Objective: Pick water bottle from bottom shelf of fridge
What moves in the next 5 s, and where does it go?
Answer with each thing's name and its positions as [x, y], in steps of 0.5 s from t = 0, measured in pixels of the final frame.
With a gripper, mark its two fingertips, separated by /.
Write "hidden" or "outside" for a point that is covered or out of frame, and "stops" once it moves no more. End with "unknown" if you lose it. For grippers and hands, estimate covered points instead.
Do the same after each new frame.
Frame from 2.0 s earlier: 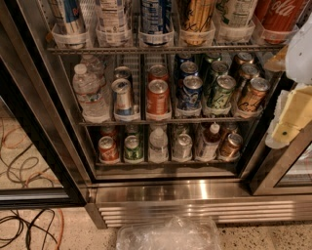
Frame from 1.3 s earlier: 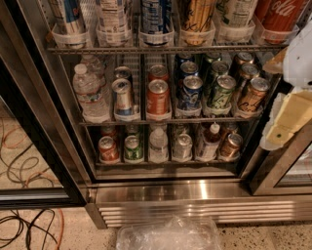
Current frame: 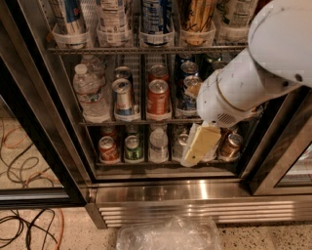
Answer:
robot gripper with yellow fingers: [185, 164]/[186, 92] [180, 167]/[186, 94] [167, 179]/[183, 108] [149, 187]/[172, 121] [142, 182]/[169, 115] [136, 188]/[169, 126] [130, 200]/[173, 150] [132, 199]/[182, 162] [135, 193]/[186, 161] [126, 200]/[179, 162] [103, 210]/[158, 160]

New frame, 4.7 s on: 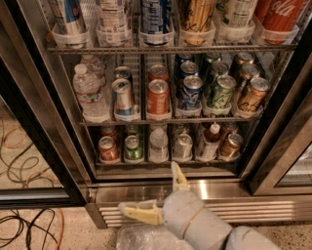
robot gripper with yellow fingers: [120, 207]/[174, 163] [95, 212]/[150, 159] [79, 219]/[137, 160] [72, 223]/[133, 163] [74, 221]/[137, 163] [76, 219]/[140, 164] [84, 211]/[151, 164] [91, 204]/[161, 165] [93, 202]/[164, 166] [99, 198]/[170, 168] [107, 192]/[177, 168]

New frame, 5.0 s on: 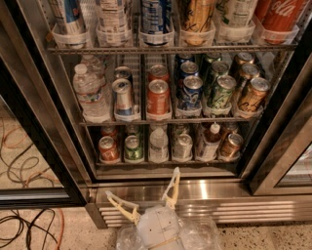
robot gripper with yellow fingers: [107, 192]/[177, 168] [113, 182]/[179, 166] [119, 171]/[180, 163] [120, 170]/[180, 163] [121, 168]/[179, 163] [122, 166]/[178, 163] [126, 164]/[180, 162] [131, 163]/[179, 162] [136, 160]/[174, 159] [138, 158]/[170, 157] [139, 154]/[169, 154]

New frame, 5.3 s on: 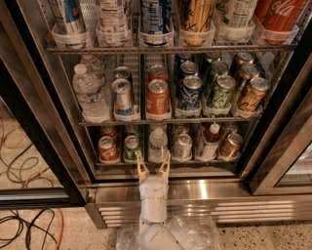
robot gripper with yellow fingers: [139, 152]/[169, 151] [140, 147]/[169, 147] [142, 142]/[171, 144] [146, 138]/[174, 141] [147, 136]/[173, 138] [147, 135]/[171, 136] [148, 136]/[168, 136] [148, 135]/[168, 136] [148, 135]/[168, 136] [149, 135]/[169, 137] [150, 136]/[170, 139]

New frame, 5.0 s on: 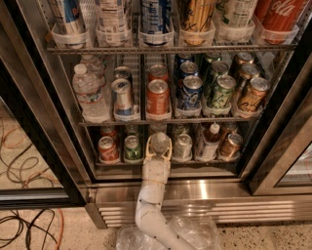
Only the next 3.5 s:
clear plastic water bottle: [159, 145] [159, 145] [159, 145] [161, 147] [163, 153] [165, 157] [167, 157] [167, 159]
robot gripper with yellow fingers: [150, 136]/[170, 139] [150, 136]/[170, 139] [150, 136]/[170, 138] [151, 138]/[171, 140] [152, 145]/[173, 146] [153, 151]/[175, 149] [155, 151]/[175, 147] [156, 153]/[175, 148]

